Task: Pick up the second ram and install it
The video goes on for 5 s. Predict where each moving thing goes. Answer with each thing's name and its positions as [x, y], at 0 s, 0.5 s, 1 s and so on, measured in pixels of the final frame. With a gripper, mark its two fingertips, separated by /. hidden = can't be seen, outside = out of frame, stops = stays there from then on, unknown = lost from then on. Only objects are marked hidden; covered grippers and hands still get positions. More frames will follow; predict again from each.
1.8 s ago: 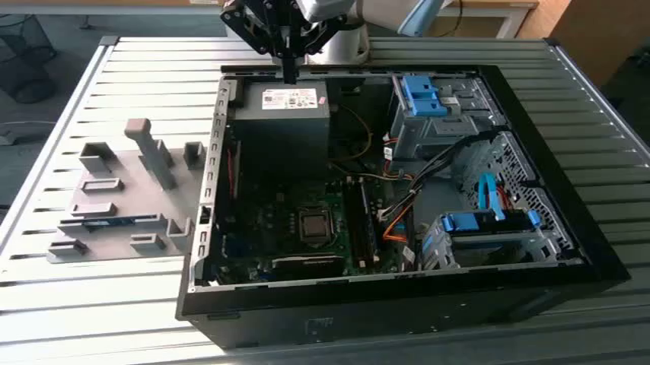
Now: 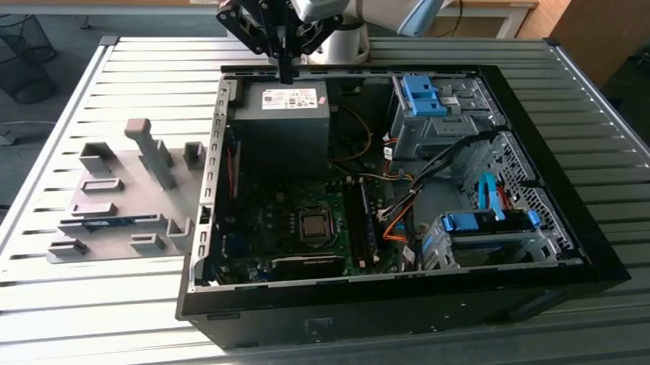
gripper: [287, 84]/[287, 84] [285, 84]/[285, 84] [280, 84]/[279, 84] [276, 84]/[275, 84] [275, 84]/[274, 84] [274, 84]/[273, 84] [273, 84]/[272, 84] [272, 84]/[271, 84] stops

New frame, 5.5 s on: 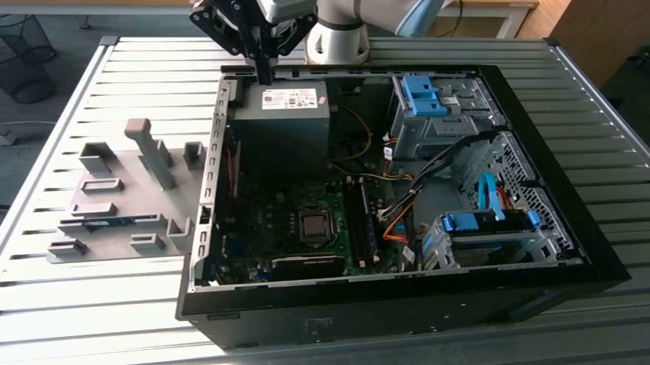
gripper: [266, 84]/[266, 84] [265, 85]/[265, 85] [263, 85]/[262, 85] [259, 85]/[258, 85] [256, 85]/[255, 85] [253, 85]/[253, 85] [252, 86]/[251, 86] [251, 86]/[250, 86] stops

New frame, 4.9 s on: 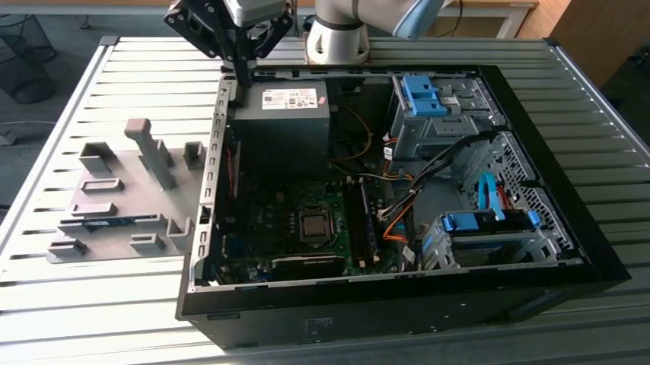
gripper: [247, 86]/[246, 86] [245, 87]/[245, 87] [244, 87]/[243, 87] [242, 87]/[242, 87] [241, 87]/[240, 87] [239, 88]/[239, 88] [238, 88]/[237, 88] [236, 88]/[236, 88] stops

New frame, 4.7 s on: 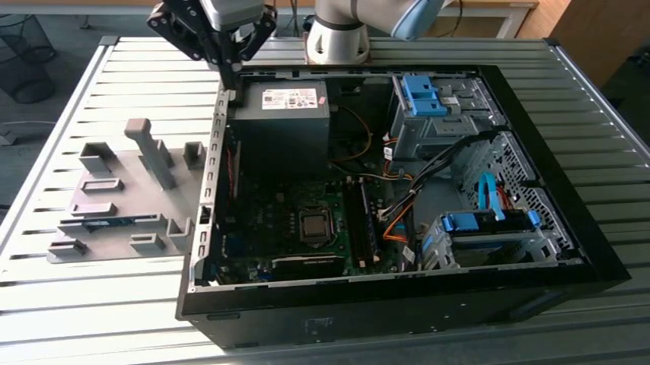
gripper: [233, 89]/[232, 89] [231, 89]/[231, 89] [229, 89]/[229, 89] [229, 89]/[228, 89] [227, 89]/[227, 89] [224, 89]/[224, 89] [221, 89]/[220, 89] [218, 89]/[218, 89] [213, 90]/[213, 90] [204, 92]/[204, 92] [198, 97]/[197, 97]

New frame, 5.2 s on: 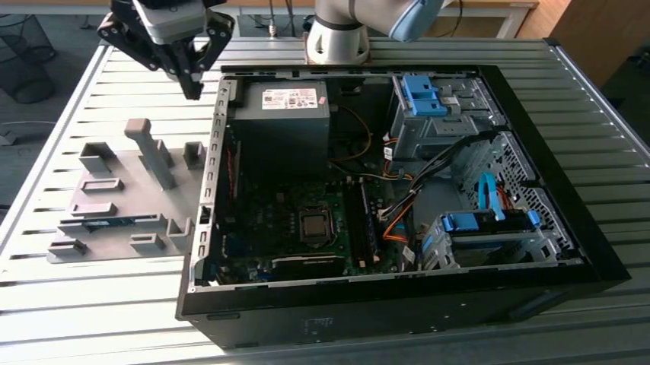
gripper: [196, 98]/[195, 98] [188, 101]/[188, 101] [174, 104]/[174, 104] [161, 106]/[161, 106] [157, 106]/[156, 106] [157, 106]/[156, 106] [157, 106]/[156, 106] [153, 106]/[152, 106] [144, 107]/[144, 107] [135, 108]/[134, 108] [117, 111]/[117, 111]

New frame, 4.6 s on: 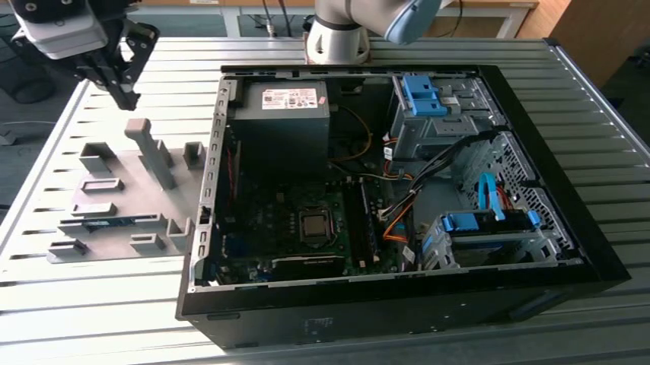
gripper: [132, 108]/[131, 108] [113, 111]/[113, 111] [93, 114]/[93, 114] [72, 114]/[71, 114] [55, 117]/[55, 117] [40, 121]/[39, 121] [37, 122]/[36, 122] stops

